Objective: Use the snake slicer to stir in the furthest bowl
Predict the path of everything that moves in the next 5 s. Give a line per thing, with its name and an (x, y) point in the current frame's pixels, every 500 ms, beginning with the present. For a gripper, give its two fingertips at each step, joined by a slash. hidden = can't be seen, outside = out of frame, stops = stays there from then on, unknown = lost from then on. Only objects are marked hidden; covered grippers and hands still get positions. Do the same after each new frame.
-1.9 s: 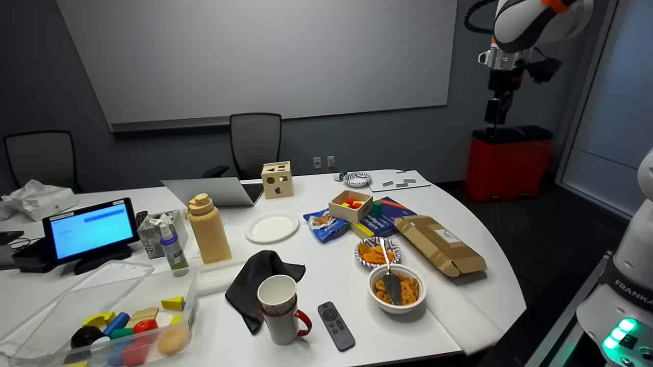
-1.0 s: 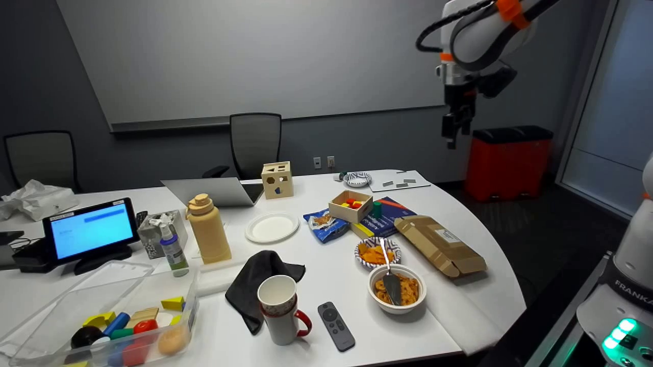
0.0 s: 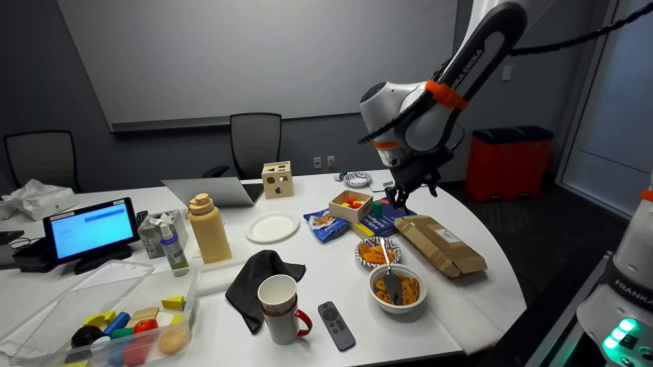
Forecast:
metal cake slicer: (390, 274) (390, 274) (390, 274) (390, 274) (390, 274) (390, 271) (391, 268) (391, 263) (376, 235) (363, 210) (376, 233)
gripper: (433, 195)/(408, 212) (414, 221)/(389, 235) (395, 229)/(370, 242) (395, 236)/(372, 251) (399, 240)/(377, 255) (400, 242)/(382, 255) (394, 247)/(389, 251) (388, 245)/(387, 246) (374, 203)/(374, 203) (377, 182)/(376, 183) (374, 198)/(373, 199)

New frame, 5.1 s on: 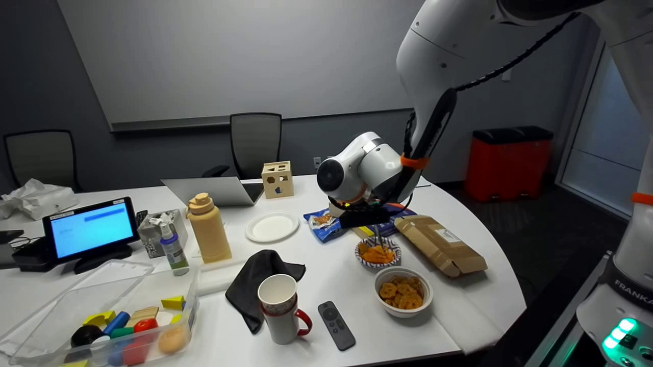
metal cake slicer: (377, 236) (380, 238) (382, 241) (380, 243) (376, 241) (378, 240) (383, 245) (379, 245) (380, 242) (385, 245) (388, 250)
gripper: (373, 198)/(372, 198) (372, 200)/(371, 200) (377, 199)/(376, 199) (382, 208)/(381, 209) (375, 202)/(374, 202) (372, 191)/(371, 191) (377, 200)/(376, 200) (371, 202)/(370, 202) (370, 197)/(369, 197) (375, 198)/(374, 199) (373, 206)/(372, 206)

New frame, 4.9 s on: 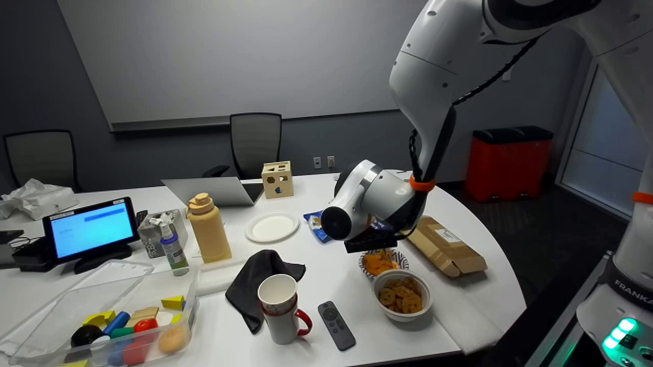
metal cake slicer: (389, 250) (383, 251) (379, 248) (382, 250) (370, 253) (359, 246) (366, 247) (371, 250) (369, 251) (355, 243) (358, 243)
gripper: (374, 205)/(373, 206) (369, 206)/(368, 207) (367, 203)/(366, 203) (370, 203)/(370, 204) (361, 211)/(360, 211) (351, 201)/(350, 201) (357, 202)/(356, 202) (363, 206)/(362, 206) (363, 215)/(362, 215) (353, 202)/(352, 202) (353, 201)/(352, 201)

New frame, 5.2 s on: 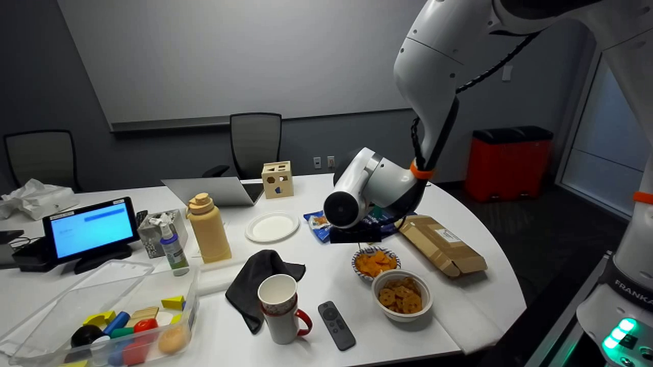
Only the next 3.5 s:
metal cake slicer: (359, 244) (372, 246) (382, 249) (378, 239) (376, 233) (387, 254) (403, 270) (409, 280)
gripper: (354, 201)/(353, 201) (363, 202)/(362, 202) (375, 208)/(374, 208) (380, 207)/(379, 207) (378, 194)/(377, 194) (387, 213)/(386, 213) (398, 228)/(397, 228) (401, 241)/(400, 241)

